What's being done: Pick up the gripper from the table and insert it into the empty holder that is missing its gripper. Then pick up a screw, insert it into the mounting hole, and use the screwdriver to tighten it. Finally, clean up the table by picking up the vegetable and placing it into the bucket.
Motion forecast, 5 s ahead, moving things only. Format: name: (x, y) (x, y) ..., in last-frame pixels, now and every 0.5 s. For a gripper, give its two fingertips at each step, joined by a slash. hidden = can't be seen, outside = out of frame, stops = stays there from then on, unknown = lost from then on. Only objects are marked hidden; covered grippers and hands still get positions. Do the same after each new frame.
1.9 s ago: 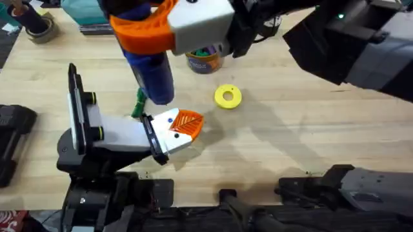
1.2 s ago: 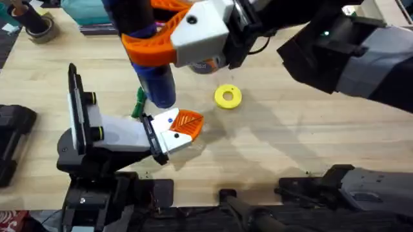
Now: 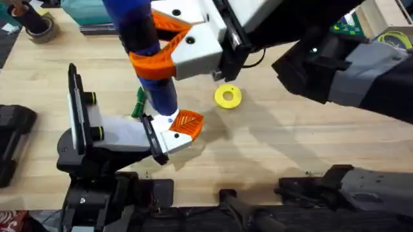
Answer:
blue electric screwdriver: (143, 52) (139, 57) (138, 59) (138, 59) (139, 58) (139, 56) (141, 59) stops
robot's right gripper: (123, 49)/(123, 49) (121, 59)/(121, 59) (120, 61)/(120, 61) (121, 62)/(121, 62) (121, 56)/(121, 56) (122, 57)/(122, 57) (124, 63)/(124, 63) (125, 65)/(125, 65) stops

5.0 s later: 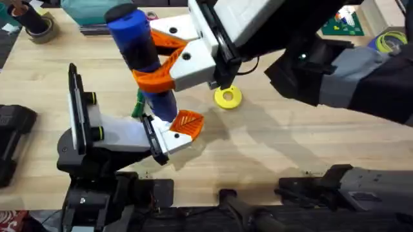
blue electric screwdriver: (142, 62) (142, 63) (143, 53) (145, 43) (205, 24) (266, 6) (274, 34) (277, 56) (279, 67) stops
robot's left gripper: (204, 119)/(204, 119) (204, 119)/(204, 119) (204, 119)/(204, 119) (204, 119)/(204, 119) (204, 119)/(204, 119) (204, 119)/(204, 119) (204, 119)/(204, 119) (204, 119)/(204, 119) (204, 119)/(204, 119) (204, 119)/(204, 119) (195, 103)/(213, 135)
robot's right gripper: (126, 67)/(126, 67) (127, 68)/(127, 68) (126, 67)/(126, 67) (122, 37)/(122, 37) outside outside (263, 33)/(263, 33) (264, 56)/(264, 56) (267, 72)/(267, 72) (270, 83)/(267, 60) (268, 48)/(287, 21)

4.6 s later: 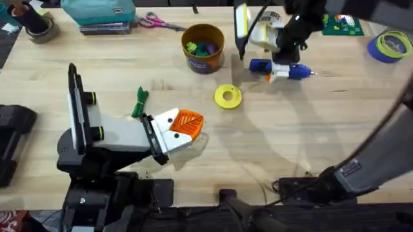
green toy vegetable bundle: (140, 103) (140, 103) (140, 103) (140, 103) (140, 103) (140, 103) (140, 103) (141, 97) (147, 67) (152, 37) (168, 24)
robot's left gripper: (204, 119)/(204, 119) (194, 101)/(212, 133) (164, 62)/(195, 86) (138, 55)/(169, 60) (115, 65)/(150, 70) (110, 88)/(144, 91) (125, 101)/(151, 101) (130, 103)/(148, 103) (139, 103)/(139, 103) (134, 55)/(134, 55) (185, 8)/(185, 8)
robot's right gripper: (269, 79)/(268, 54) (269, 31)/(295, 5) (284, 7)/outside (292, 67)/(327, 56) (300, 79)/(335, 72) stops

